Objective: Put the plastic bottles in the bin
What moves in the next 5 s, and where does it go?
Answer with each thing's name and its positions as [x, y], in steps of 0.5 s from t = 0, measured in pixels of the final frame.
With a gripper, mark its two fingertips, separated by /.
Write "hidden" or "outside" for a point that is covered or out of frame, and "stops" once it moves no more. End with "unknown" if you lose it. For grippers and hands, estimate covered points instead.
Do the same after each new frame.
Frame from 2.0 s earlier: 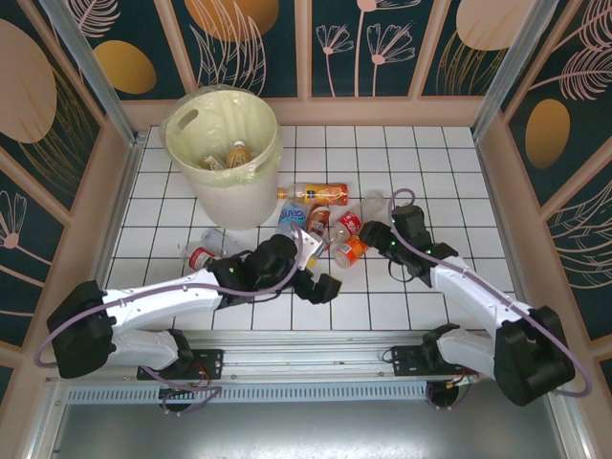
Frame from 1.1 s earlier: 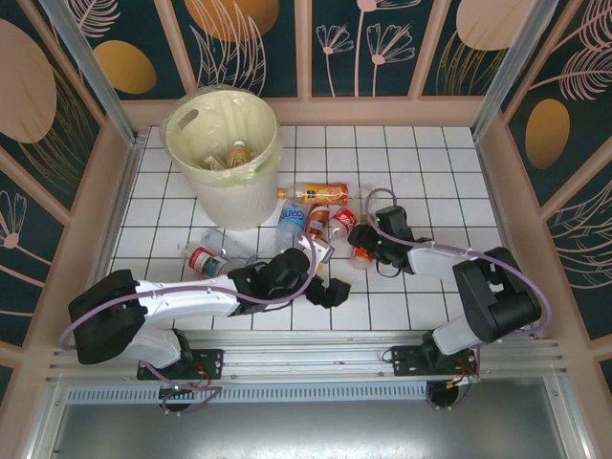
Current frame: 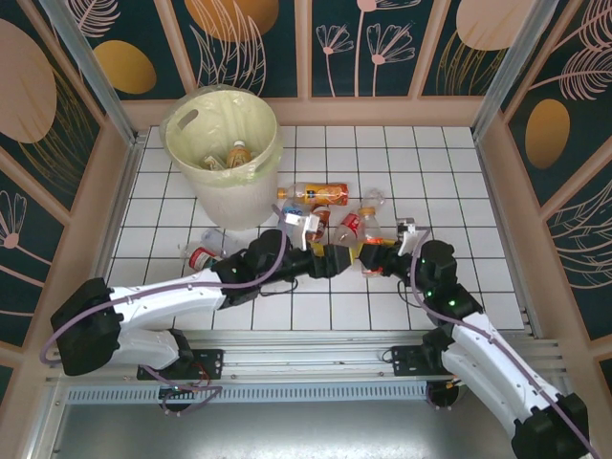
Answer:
clear bottle with orange label: [370, 242] [357, 263] [355, 261] [351, 249] [321, 197] [288, 151] [236, 114] [210, 114] [213, 130] [216, 146] [217, 152]
robot's left gripper: [333, 249]/[353, 252] [344, 232]/[363, 231] [347, 231]/[356, 230] [342, 218]/[350, 217] [319, 160]/[329, 160] [264, 103]/[277, 101] [208, 77]/[222, 74] [183, 74]/[198, 71] [189, 86]/[203, 85] [199, 126]/[219, 125] [181, 101]/[220, 99]
robot's right gripper: [359, 244]/[371, 242] [345, 266]/[356, 259] [345, 267]/[355, 260] [346, 263]/[363, 251] [367, 247]/[390, 232] [378, 245]/[406, 234] stops

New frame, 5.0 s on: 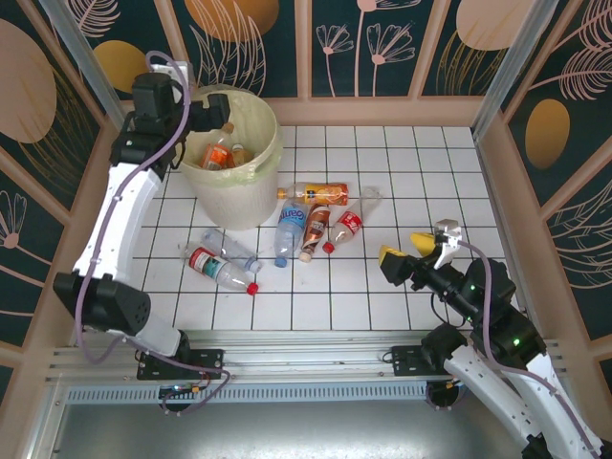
cola bottle with red label: [352, 219] [352, 219] [352, 219] [352, 219] [357, 215] [360, 215] [362, 217] [367, 213] [374, 182] [350, 132] [262, 92]
robot's left gripper: [181, 101]/[220, 99] [217, 138]/[254, 145] [278, 215]/[310, 231] [318, 234]/[342, 247] [347, 216]/[368, 232] [341, 214]/[360, 229] [351, 215]/[366, 227] [354, 216]/[368, 226] [364, 188]/[379, 197] [325, 132]/[344, 139] [242, 95]/[265, 98]

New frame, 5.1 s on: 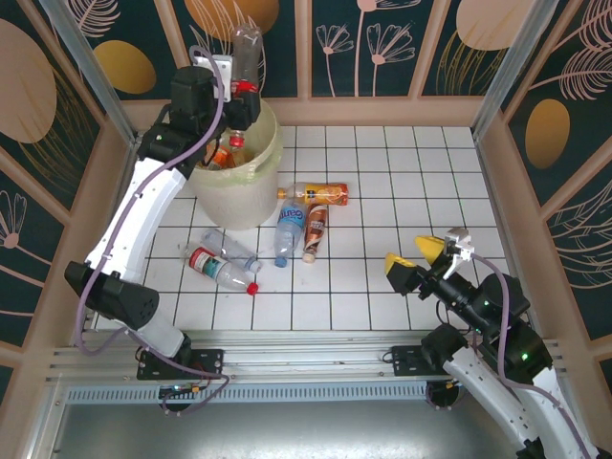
cola bottle with red label: [244, 84] [245, 105] [249, 137] stops
robot's left gripper: [230, 95]/[253, 97] [230, 115]/[251, 117] [232, 123]/[260, 126] [220, 120]/[255, 121] [242, 164]/[278, 171] [280, 209]/[311, 215] [302, 233]/[329, 237] [307, 227]/[332, 232] [305, 227]/[330, 233] [311, 229]/[328, 233] [313, 238]/[328, 241]
robot's right gripper: [387, 254]/[414, 239] [387, 254]/[414, 239] [387, 254]/[414, 239] [387, 254]/[414, 239] [387, 254]/[414, 239] [388, 252]/[415, 238] [388, 252]/[415, 238] [388, 252]/[415, 238] [388, 252]/[415, 238] [388, 252]/[415, 238] [384, 234]/[414, 233]

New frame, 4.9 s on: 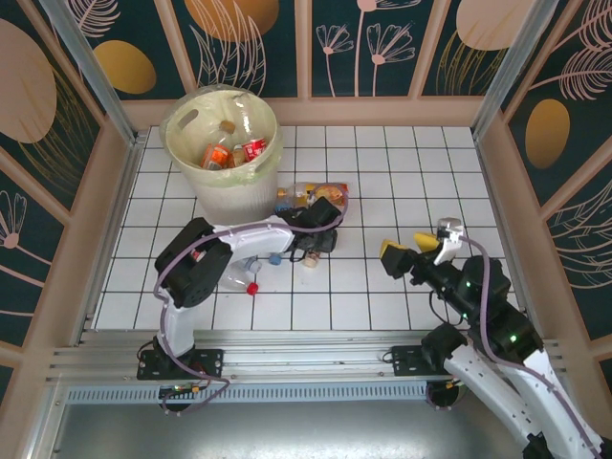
brown coffee bottle: [319, 235] [325, 240] [333, 244] [336, 244] [340, 248] [342, 249] [344, 249] [347, 239] [349, 219] [326, 157] [257, 105]
robot's left gripper: [312, 236]/[328, 239] [320, 237]/[334, 240] [331, 242]/[342, 248] [336, 240]/[347, 248] [341, 246]/[351, 253] [344, 243]/[359, 254] [348, 244]/[358, 252] [349, 235]/[360, 242] [345, 210]/[359, 215] [322, 156]/[338, 161] [251, 105]/[270, 105]
robot's right gripper: [384, 242]/[413, 235] [370, 225]/[396, 231] [349, 226]/[372, 232] [343, 225]/[363, 230] [344, 225]/[357, 227] [348, 225]/[358, 227] [348, 225]/[359, 227] [356, 225]/[378, 227] [381, 239]/[408, 230] [385, 250]/[412, 236] [385, 251]/[411, 236]

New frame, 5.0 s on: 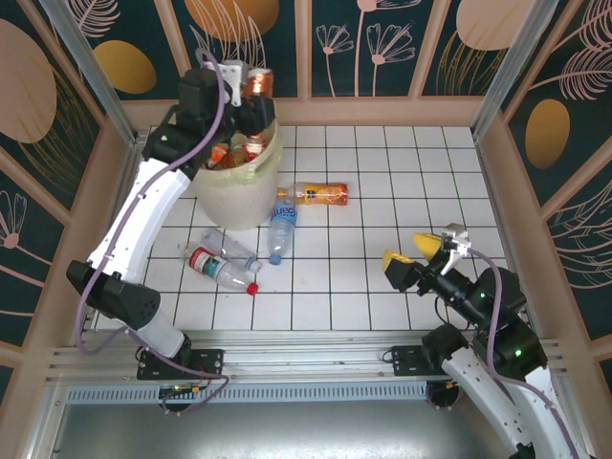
brown coffee bottle: [257, 105] [224, 100] [218, 131] [222, 150] [224, 158] stops
water bottle with red cap and red-teal label: [218, 269] [218, 269] [218, 269] [218, 269] [218, 269] [218, 269] [218, 269] [218, 269] [216, 271] [206, 257] [196, 243]
robot's left gripper: [249, 104]/[269, 104] [207, 104]/[226, 101] [204, 126]/[226, 121] [197, 124]/[224, 116] [153, 164]/[186, 147] [168, 241]/[195, 222] [187, 273]/[211, 254] [195, 271]/[214, 255] [197, 274]/[217, 257] [196, 268]/[211, 256] [181, 234]/[196, 221]

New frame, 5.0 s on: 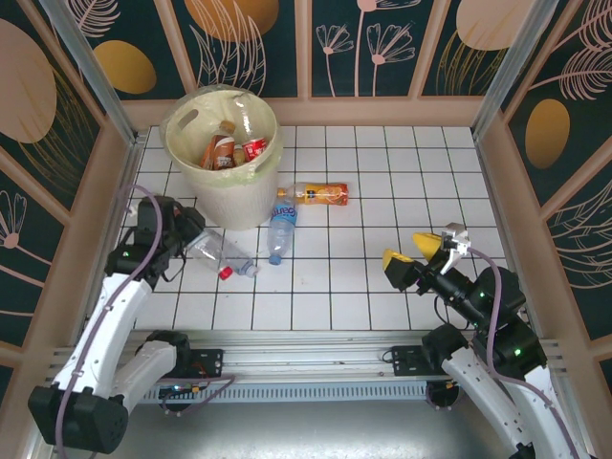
water bottle with red cap and red-teal label: [195, 242] [143, 172] [135, 103] [164, 78] [193, 87] [209, 93] [218, 98] [233, 115] [238, 126] stops
robot's left gripper: [179, 231]/[194, 218] [113, 163]/[136, 149] [102, 89]/[128, 77] [142, 63]/[167, 55] [183, 79]/[205, 74] [189, 80]/[210, 74] [197, 85]/[215, 78] [209, 99]/[231, 92] [199, 95]/[233, 85] [178, 95]/[218, 84] [202, 183]/[237, 179]
robot's right gripper: [385, 250]/[411, 236] [386, 250]/[412, 236] [387, 249]/[413, 235] [387, 248]/[414, 235] [388, 247]/[415, 234] [388, 247]/[415, 234] [388, 247]/[415, 234] [388, 247]/[415, 234] [388, 247]/[415, 234] [386, 250]/[411, 236] [362, 238]/[386, 228]

